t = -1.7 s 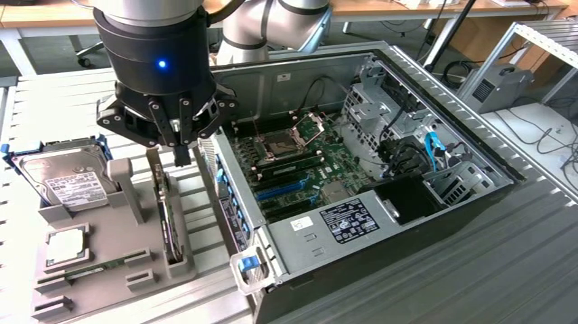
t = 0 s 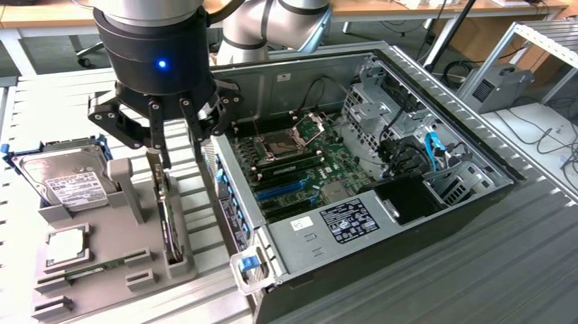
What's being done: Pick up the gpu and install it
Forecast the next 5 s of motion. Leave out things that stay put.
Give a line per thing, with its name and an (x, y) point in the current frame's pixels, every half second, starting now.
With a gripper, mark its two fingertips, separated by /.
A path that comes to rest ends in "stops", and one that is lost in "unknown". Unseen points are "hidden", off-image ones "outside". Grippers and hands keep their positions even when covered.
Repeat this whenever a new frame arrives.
gripper: (194, 159)/(174, 162) (198, 158)/(169, 163) (198, 158)/(169, 163) (198, 158)/(169, 164) (196, 160)/(167, 165) (193, 161)/(164, 167) (191, 163)/(162, 169) stops

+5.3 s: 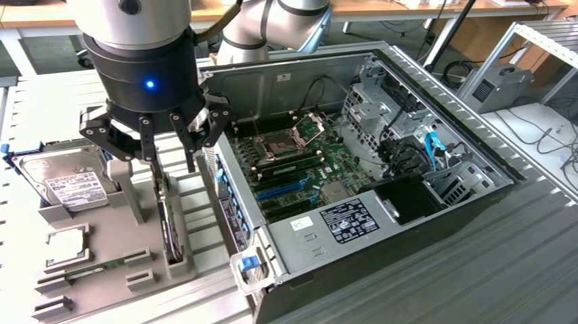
gripper: (190, 168)/(162, 173) (190, 169)/(162, 175) (191, 170)/(163, 176) (191, 172)/(163, 178) (192, 183)/(166, 189) (194, 194)/(169, 200) (195, 200)/(170, 206) (195, 201)/(170, 207) stops

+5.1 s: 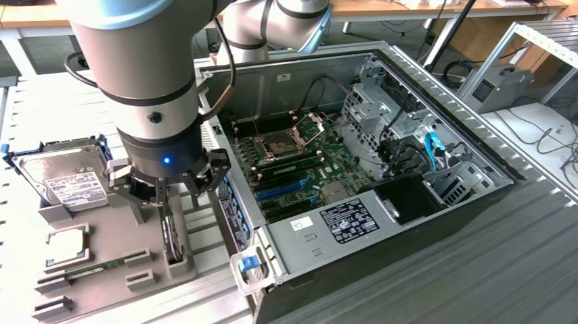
gripper: (195, 206)/(172, 212) (196, 208)/(172, 213) (196, 209)/(172, 214) (196, 210)/(172, 216) (196, 211)/(173, 217) (196, 213)/(173, 218) (196, 214)/(173, 219) stops

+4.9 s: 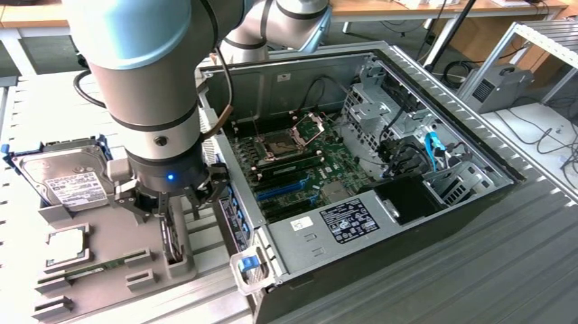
gripper: (197, 218)/(174, 223) (196, 214)/(173, 220) (196, 211)/(173, 217) (196, 210)/(172, 215) (196, 210)/(172, 215) (195, 210)/(171, 216) (191, 212)/(167, 217) (188, 212)/(164, 218) (186, 212)/(162, 218) (182, 210)/(159, 216) (178, 209)/(155, 214)

